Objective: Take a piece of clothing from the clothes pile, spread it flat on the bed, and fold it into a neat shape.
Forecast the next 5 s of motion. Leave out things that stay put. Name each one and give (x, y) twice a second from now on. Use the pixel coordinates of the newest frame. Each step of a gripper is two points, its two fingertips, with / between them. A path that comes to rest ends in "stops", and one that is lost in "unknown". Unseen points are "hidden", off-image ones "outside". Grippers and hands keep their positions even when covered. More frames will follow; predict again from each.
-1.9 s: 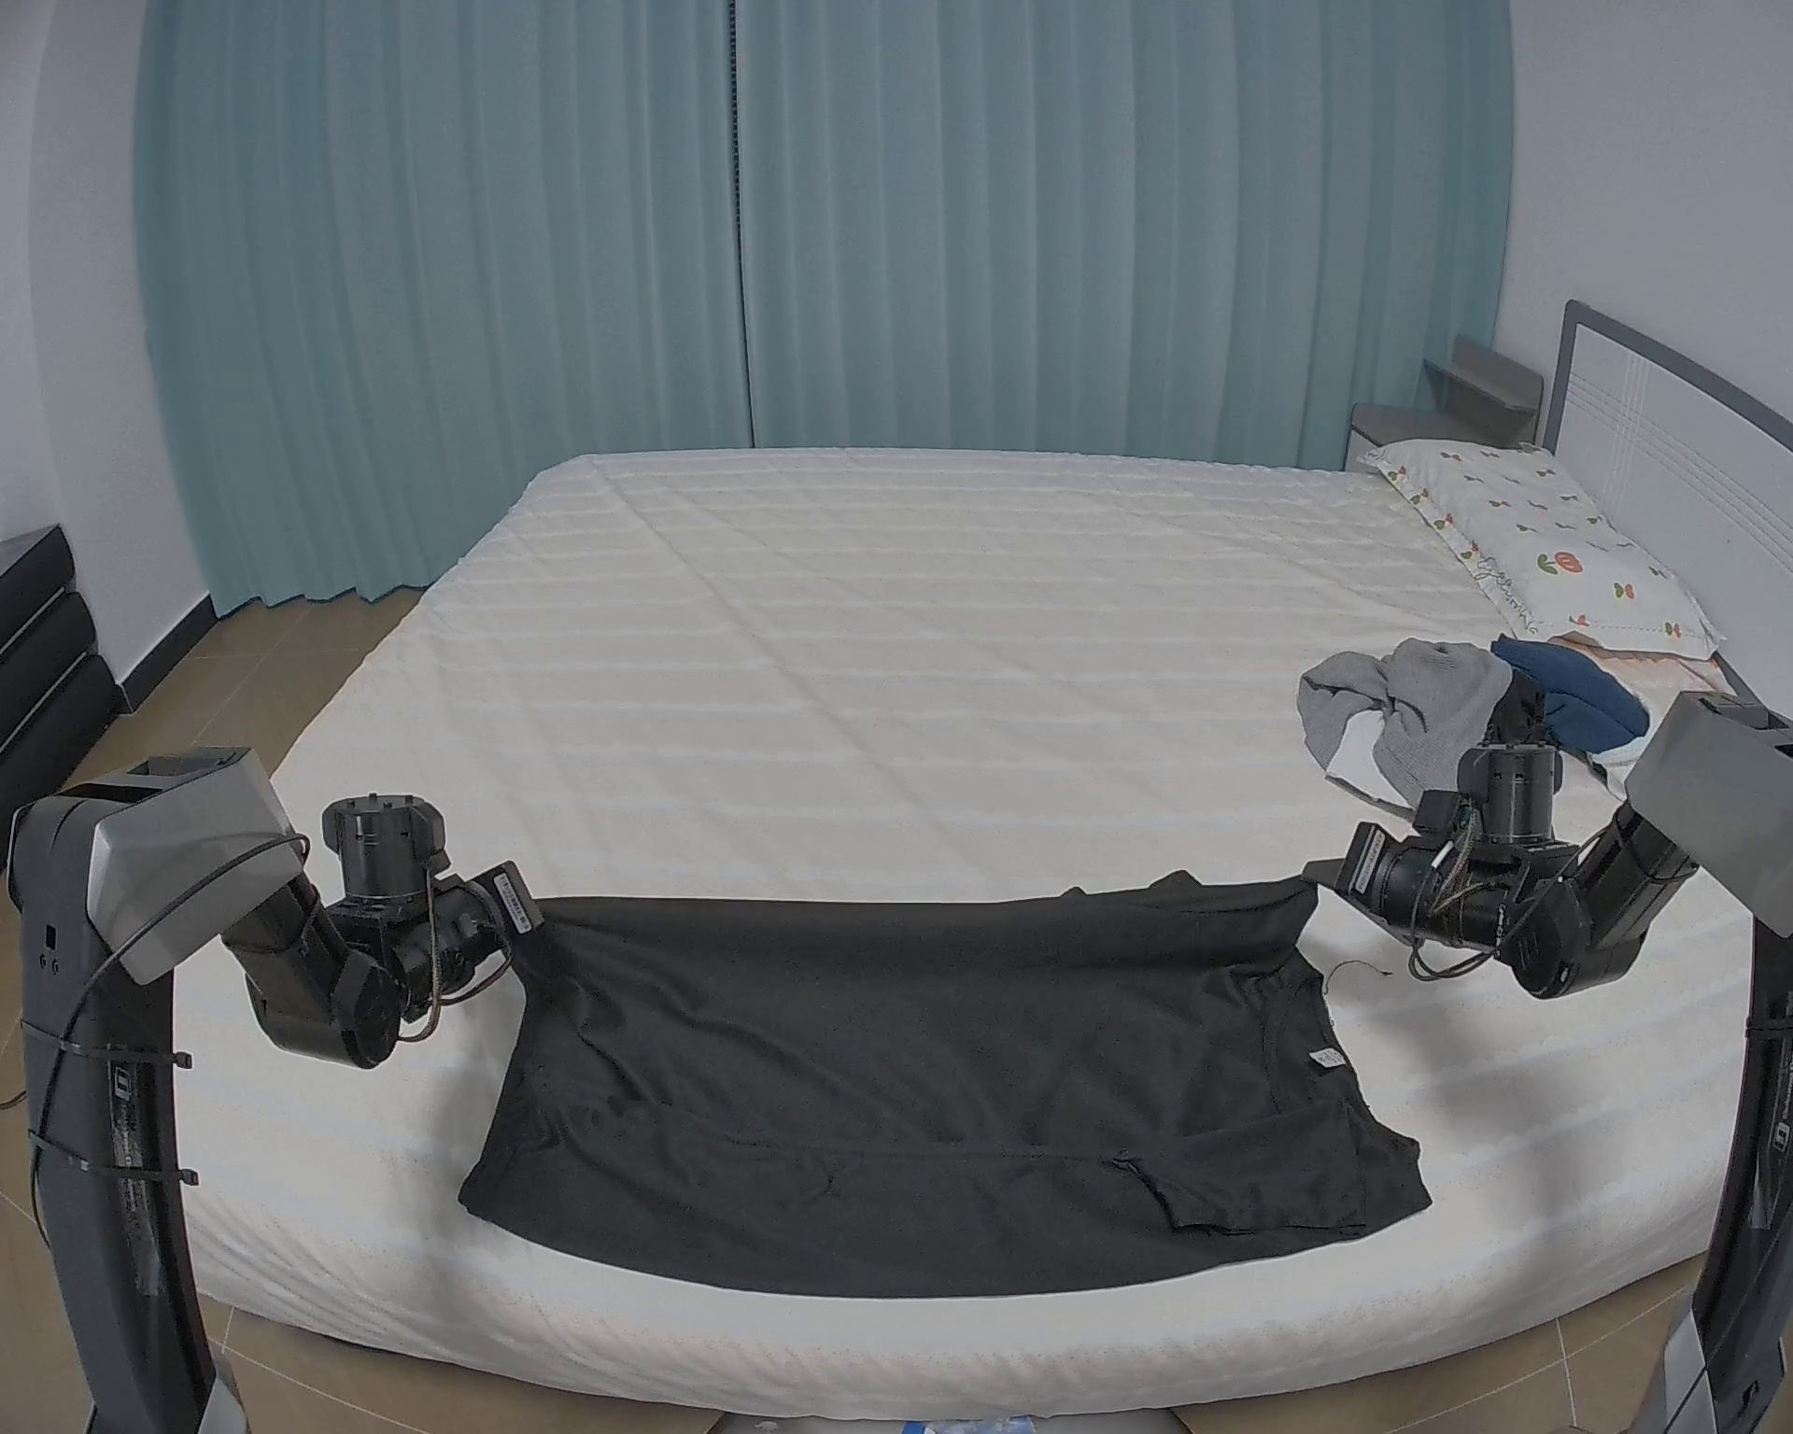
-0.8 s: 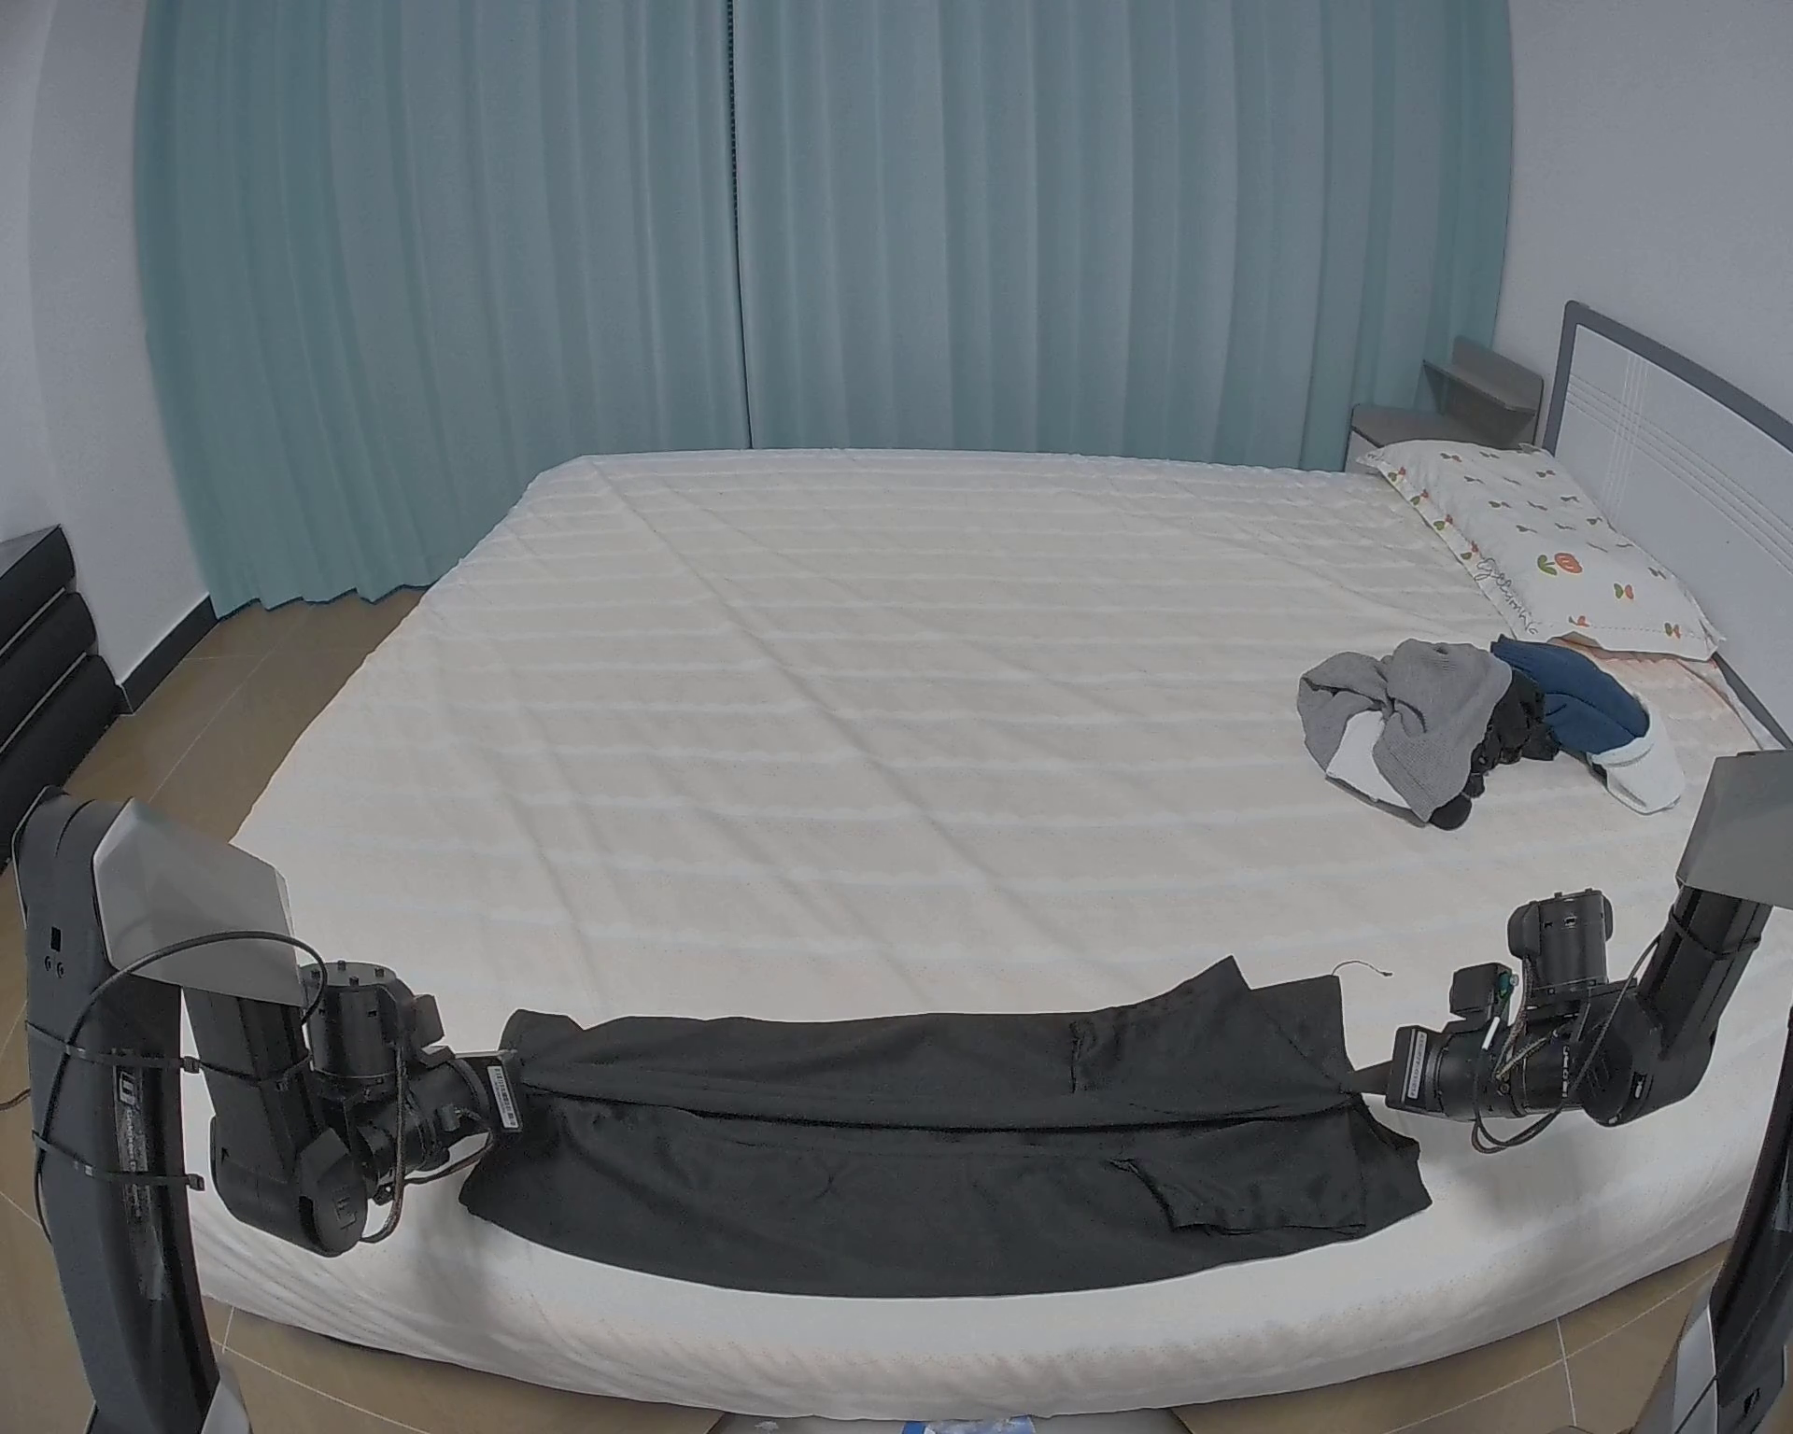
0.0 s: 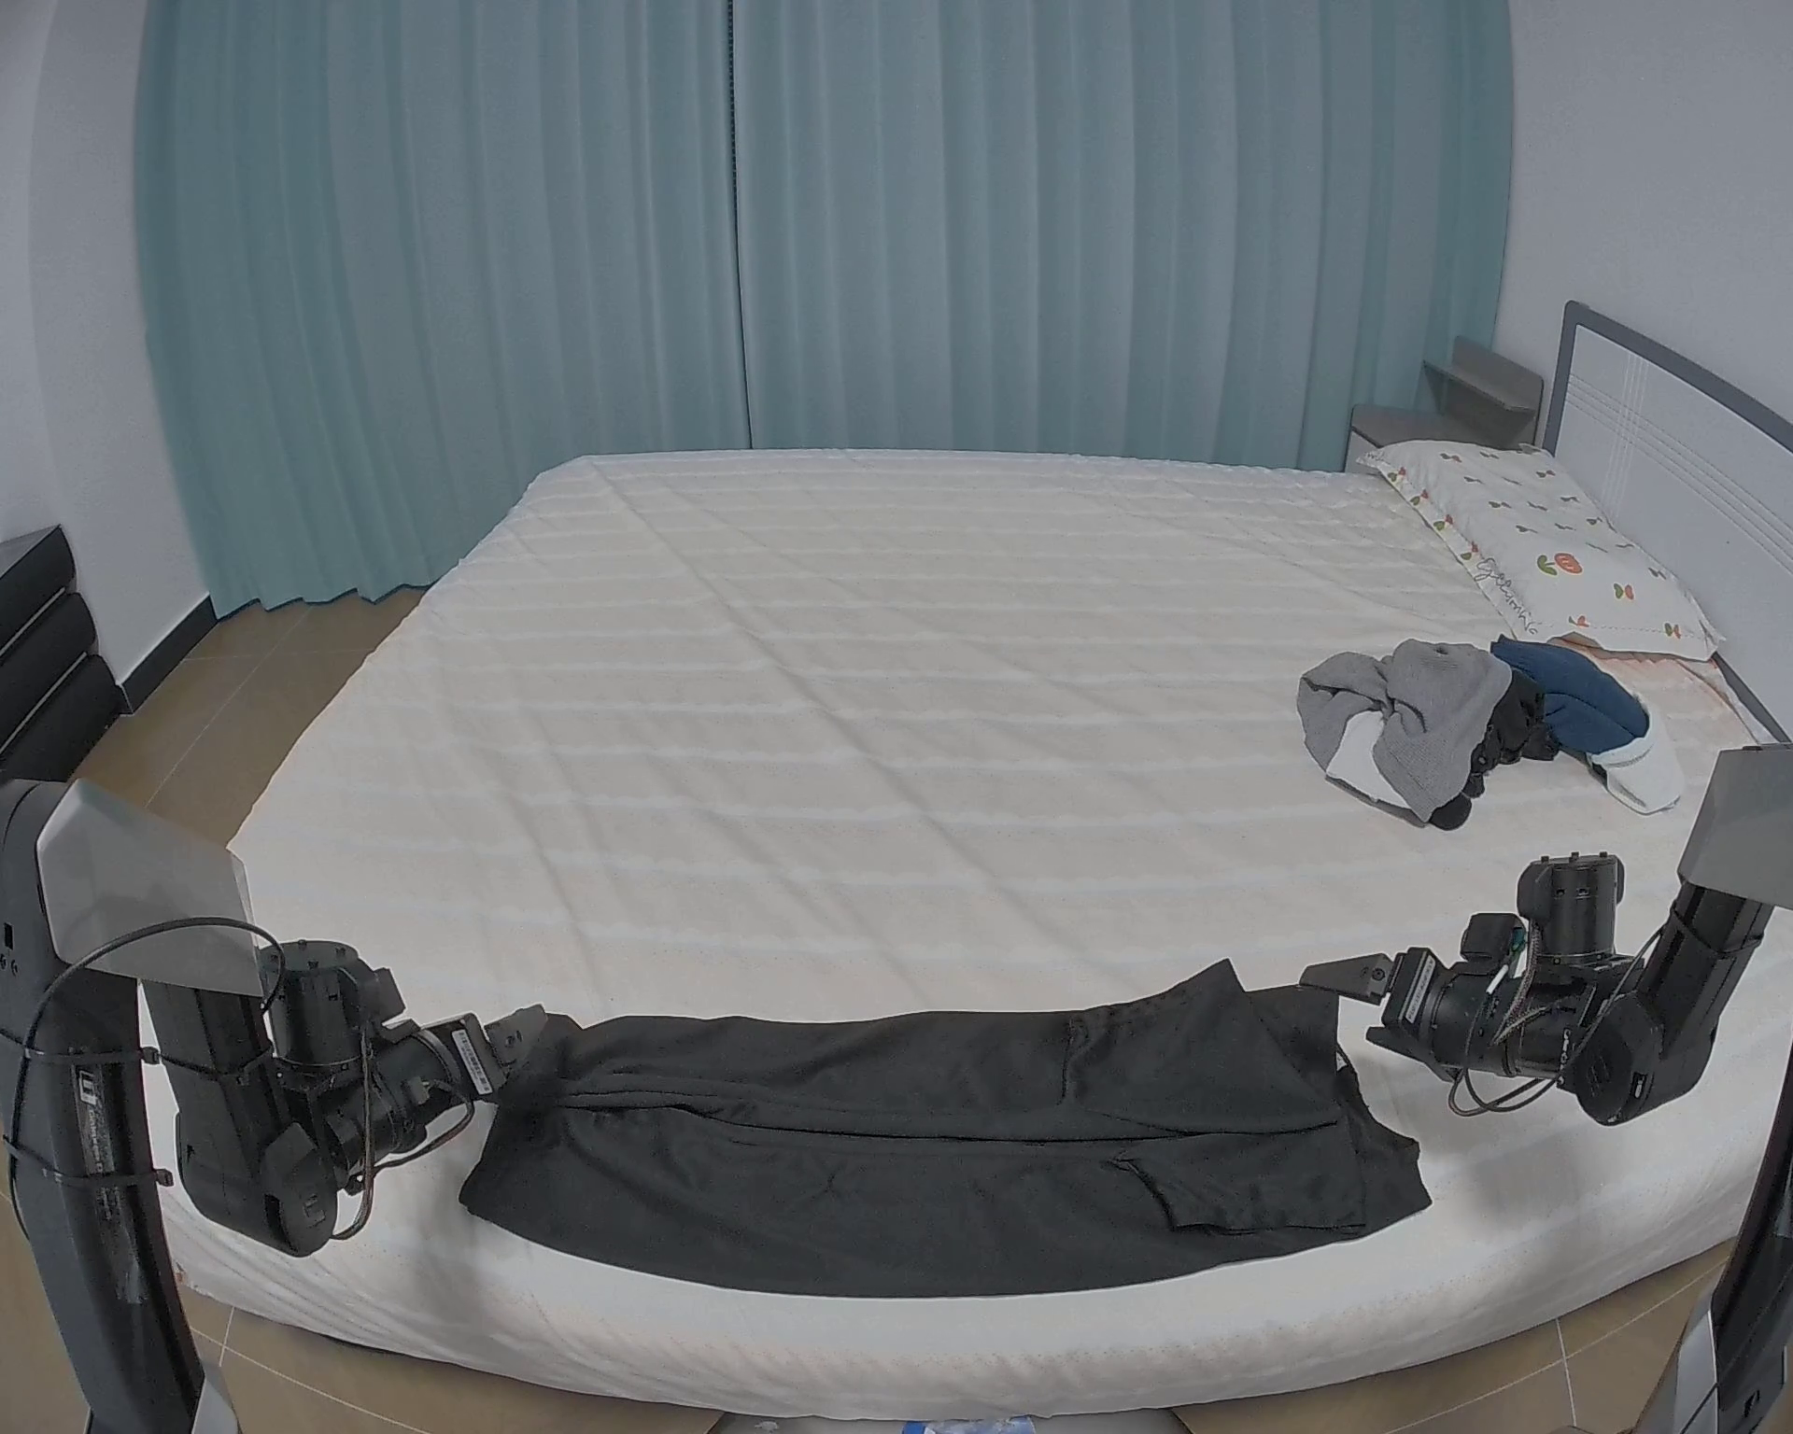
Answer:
black t-shirt: (952, 1140) (952, 1140) (952, 1140) (951, 1139) (945, 1134) (938, 1130) (940, 1130) (941, 1127) (941, 1128) (943, 1111) (945, 1088)
robot's left gripper: (437, 1038)/(538, 1010) (473, 1015)/(563, 964) (489, 1025)/(577, 972) (530, 1016)/(535, 1013) (484, 967)/(488, 962) (474, 965)/(477, 961) (476, 975)/(480, 971) (478, 981)/(482, 977) (469, 1000)/(500, 967) (430, 993)/(499, 913) (431, 1102)/(506, 1025)
robot's right gripper: (1311, 962)/(1373, 1020) (1315, 945)/(1364, 1022) (1321, 970)/(1367, 1048) (1323, 970)/(1371, 1048) (1326, 941)/(1376, 1019) (1288, 944)/(1342, 1017) (1307, 975)/(1312, 982) (1328, 933)/(1331, 937) (1309, 925)/(1341, 970) (1330, 961)/(1375, 1039) (1355, 988)/(1387, 1079)

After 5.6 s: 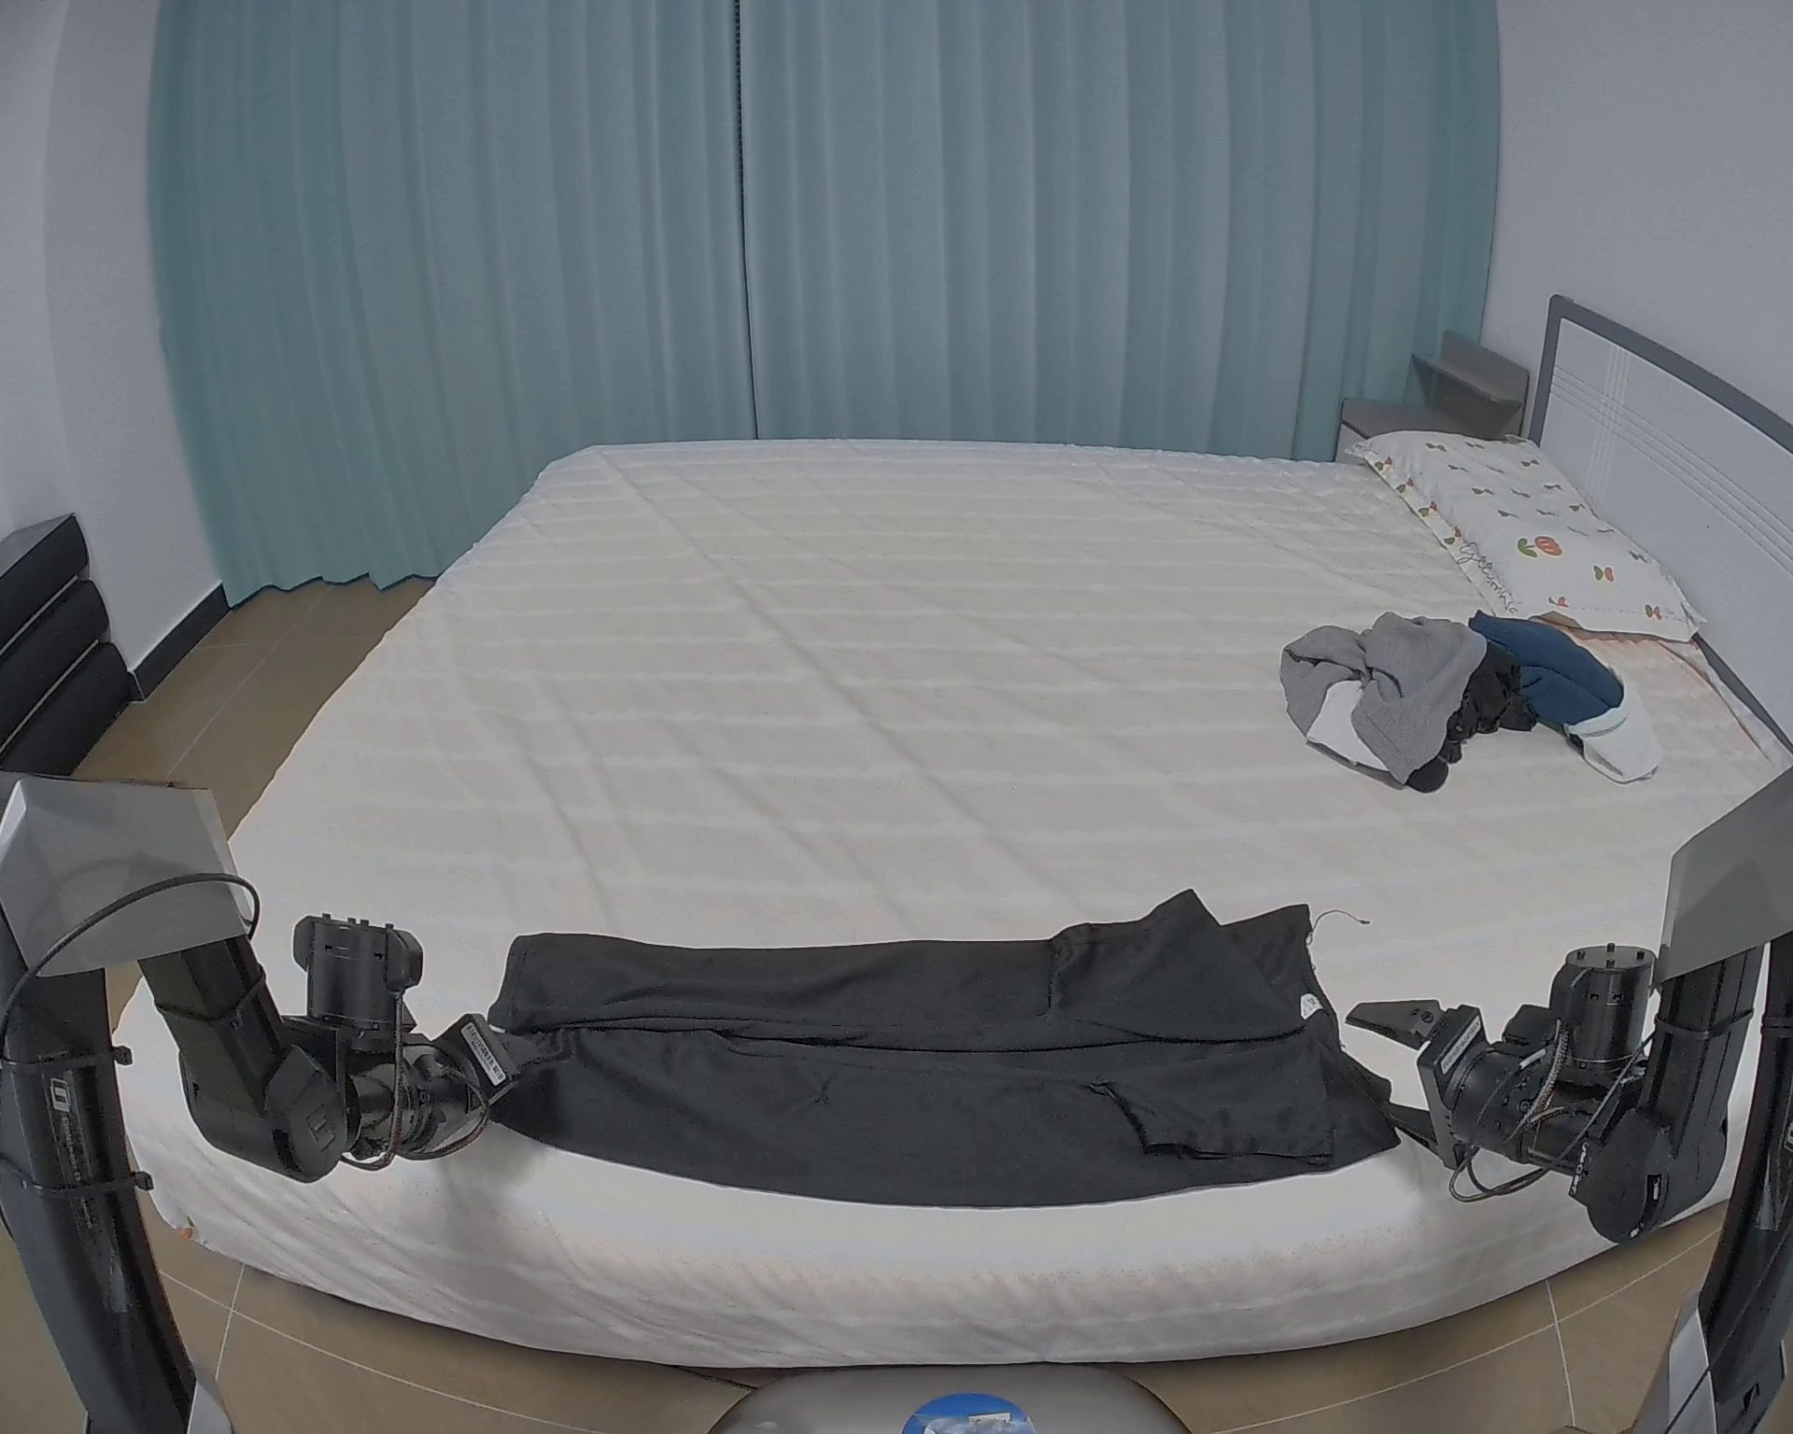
robot's left gripper: (475, 1099)/(528, 1058) (473, 1129)/(478, 1127) (464, 1158)/(469, 1155) (399, 1142)/(492, 1085) (407, 1065)/(491, 988) (477, 1072)/(552, 982) (509, 1051)/(560, 994) (514, 988)/(518, 983) (512, 950)/(516, 945) stops
robot's right gripper: (1358, 1004)/(1389, 1096) (1367, 1000)/(1397, 1093) (1369, 1000)/(1398, 1093) (1368, 1002)/(1398, 1095) (1364, 1003)/(1395, 1096) (1360, 1007)/(1391, 1099) (1358, 1005)/(1390, 1097) (1297, 983)/(1345, 1071) (1218, 936)/(1280, 1023) (1203, 947)/(1268, 1031) (1230, 965)/(1260, 1004)

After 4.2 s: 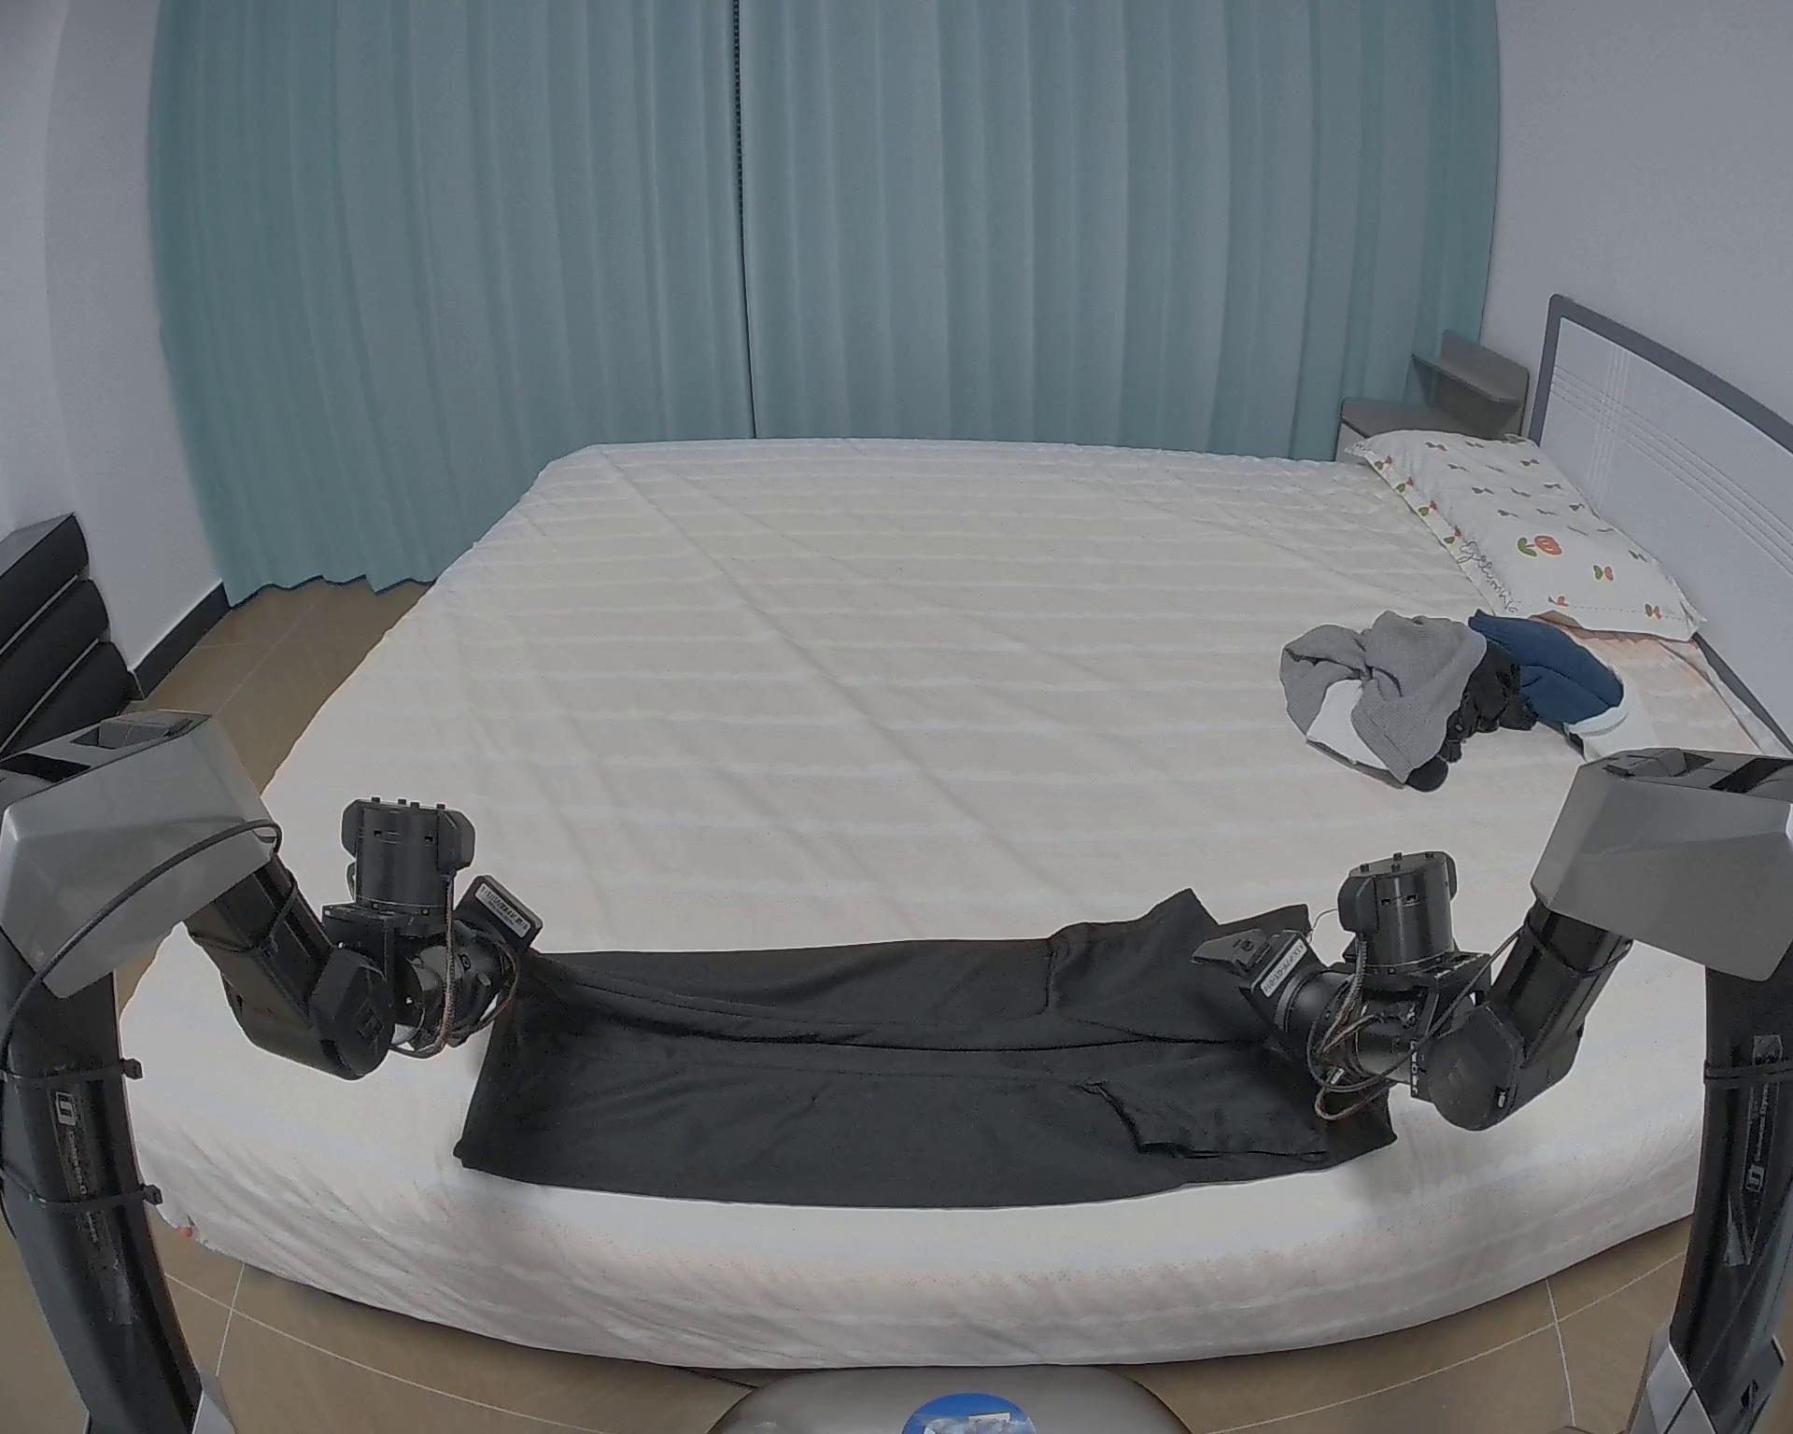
black t-shirt: (938, 1064) (938, 1064) (934, 1062) (927, 1059) (913, 1011) (908, 997) (913, 1011) (933, 1061) stops
robot's left gripper: (512, 950)/(516, 944) (512, 951)/(515, 945) (510, 948)/(514, 943) (499, 890)/(503, 885) (493, 818)/(497, 813) (485, 802)/(489, 796) (482, 841)/(486, 836) (481, 976)/(486, 973) (491, 1035)/(501, 1029) (435, 1050)/(529, 987) (461, 961)/(544, 889)
robot's right gripper: (1205, 943)/(1270, 1028) (1204, 946)/(1269, 1030) (1251, 987)/(1254, 992) (1276, 925)/(1280, 930) (1272, 801)/(1275, 806) (1263, 778)/(1266, 783) (1270, 806)/(1274, 811) (1280, 944)/(1284, 948) (1271, 1001)/(1276, 1005) (1259, 905)/(1331, 983) (1302, 874)/(1346, 975)

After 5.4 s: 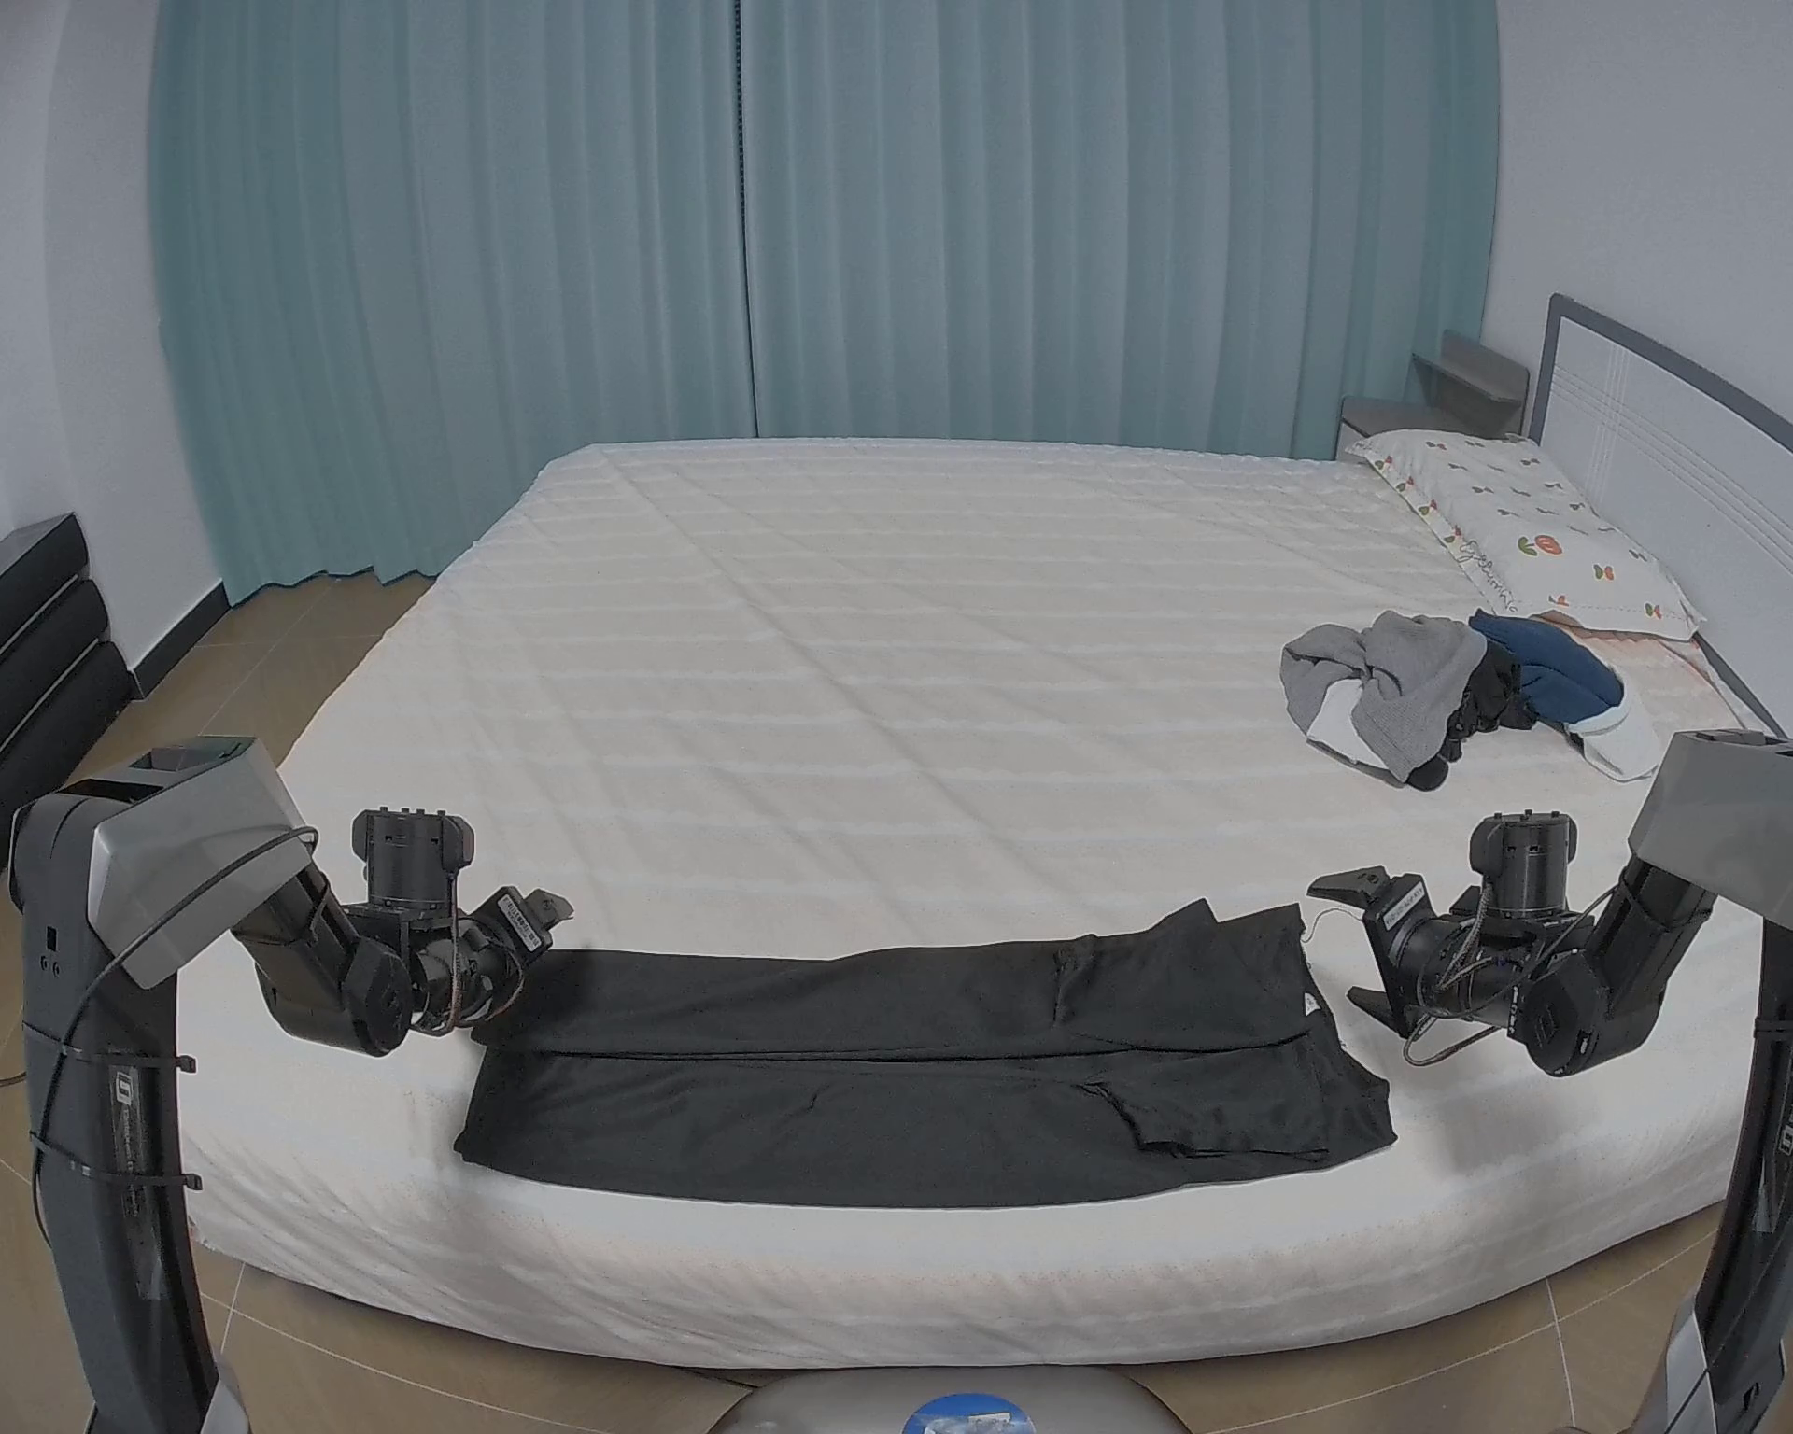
black t-shirt: (936, 1067) (936, 1067) (936, 1067) (936, 1067) (936, 1067) (936, 1067) (936, 1067) (936, 1067) (938, 1039) (918, 1030) (870, 1031)
robot's left gripper: (487, 977)/(562, 914) (503, 946)/(507, 942) (463, 978)/(534, 905) (471, 1003)/(557, 950) (489, 1033)/(585, 1001) (489, 1044)/(589, 1019) (537, 1039)/(547, 1037) (534, 1033)/(542, 1031) (542, 991)/(549, 988) (552, 959)/(560, 956) (571, 942)/(580, 938)
robot's right gripper: (1319, 879)/(1354, 980) (1319, 895)/(1354, 995) (1320, 910)/(1357, 1009) (1350, 930)/(1384, 1022) (1358, 1003)/(1389, 1094) stops

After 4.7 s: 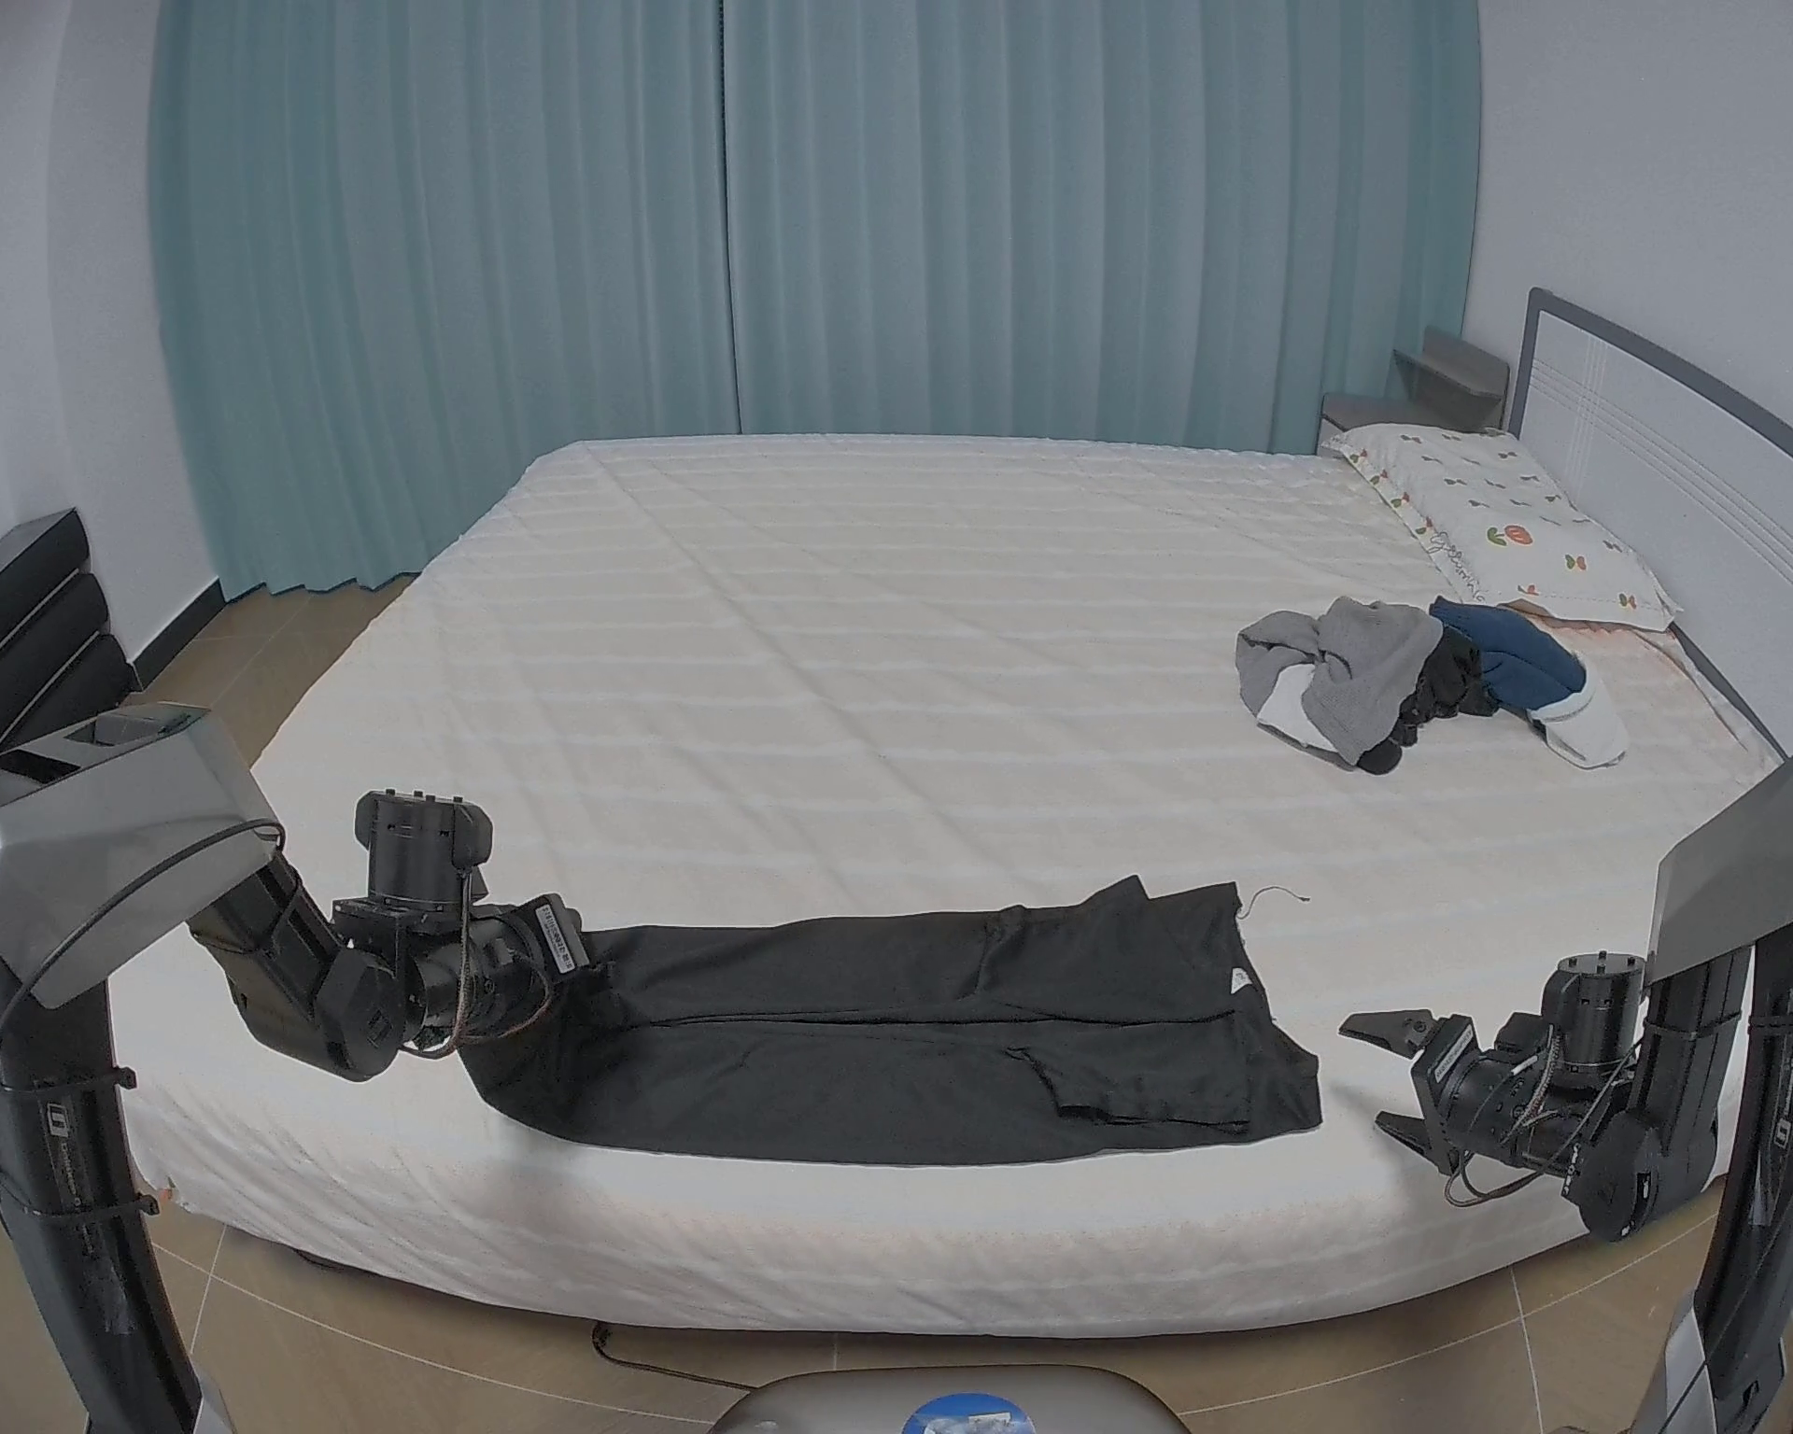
black t-shirt: (905, 1031) (846, 1031) (768, 1031) (699, 1037) (673, 1053) (676, 1044) (680, 1013) (725, 1009) (834, 1012) (951, 1015) (1045, 1018)
robot's left gripper: (560, 948)/(569, 945) (592, 927)/(601, 922) (678, 909)/(688, 904) (766, 915)/(776, 910) (735, 972)/(856, 916) (667, 1010)/(792, 943) (638, 1021)/(734, 924) (573, 1017)/(645, 907) (572, 1050)/(643, 942) (574, 1058)/(645, 951) (577, 1061)/(650, 957)
robot's right gripper: (1354, 1014)/(1386, 1104) (1351, 1017)/(1385, 1107) (1350, 1020)/(1383, 1110) (1348, 1021)/(1382, 1110) (1347, 1022)/(1381, 1111) (1347, 1022)/(1382, 1111) (1341, 1029)/(1378, 1115) (1332, 1019)/(1370, 1104) (1250, 1009)/(1305, 1078) (1184, 931)/(1257, 993) (1094, 885)/(1181, 943)

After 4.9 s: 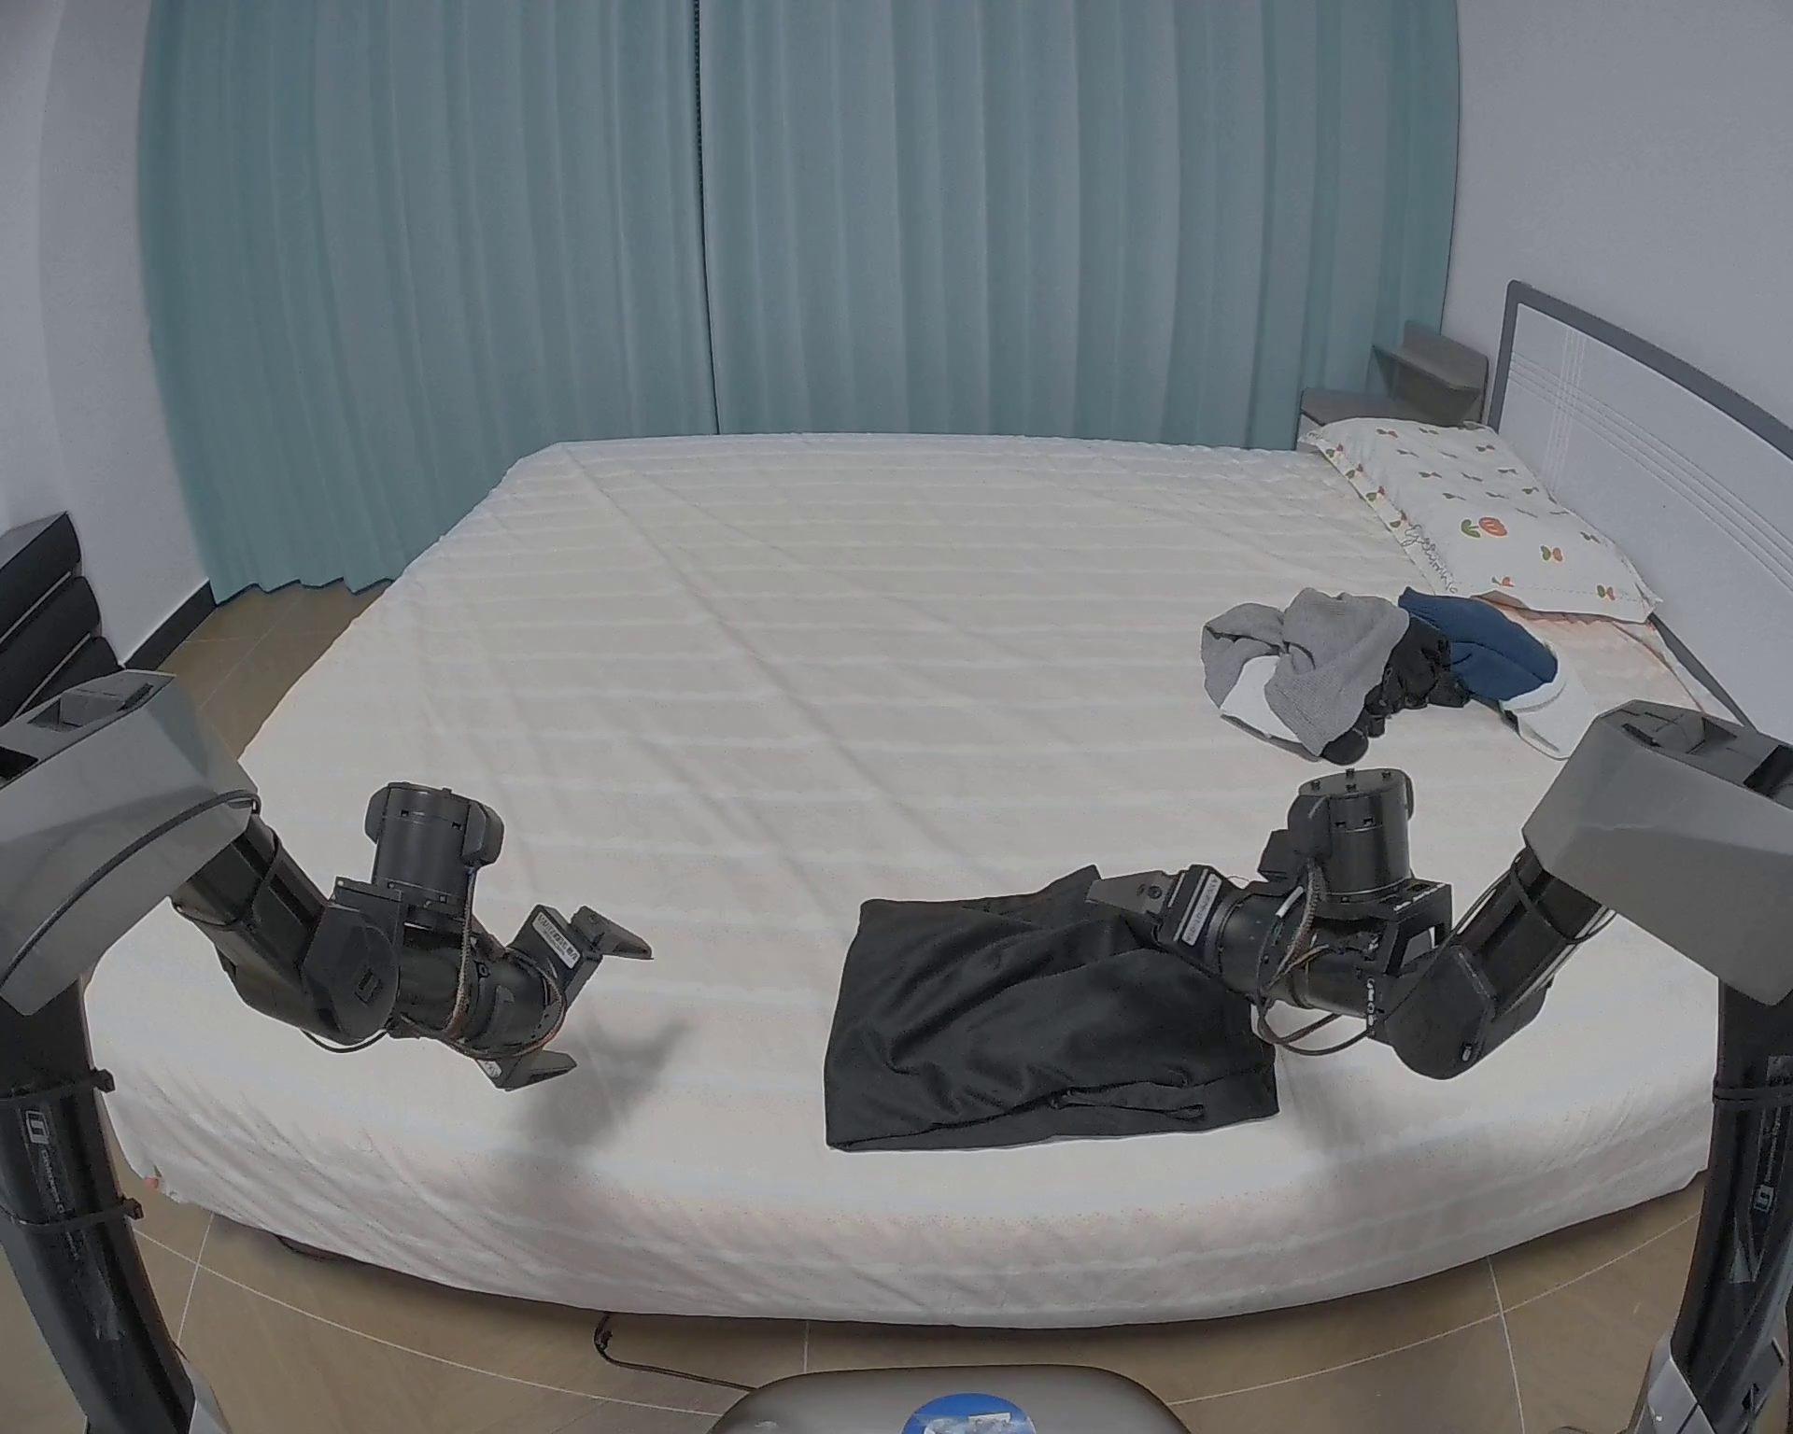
black t-shirt: (1045, 1017) (1047, 1023) (1049, 1025) (1051, 1025) (1051, 1025) (1050, 1019) (1047, 1005) (1040, 993) (1005, 990) (933, 1009) (933, 1070)
robot's left gripper: (575, 1061)/(648, 956) (577, 1063)/(650, 960) (577, 1064)/(651, 960) (578, 1064)/(651, 961) (577, 1065)/(651, 962) (578, 1063)/(652, 960) (575, 1061)/(650, 959) (592, 1052)/(668, 949) (618, 1040)/(696, 935) (619, 1038)/(695, 931) (629, 1011)/(704, 904)
robot's right gripper: (1103, 878)/(1190, 937) (1096, 877)/(1181, 934) (1177, 827)/(1253, 890) (1166, 853)/(1244, 908) (1200, 882)/(1206, 887) (1238, 870)/(1242, 873) (1211, 868)/(1278, 934) (1192, 905)/(1259, 971) (1191, 905)/(1260, 970) (1167, 923)/(1239, 986) (1126, 961)/(1206, 1017)

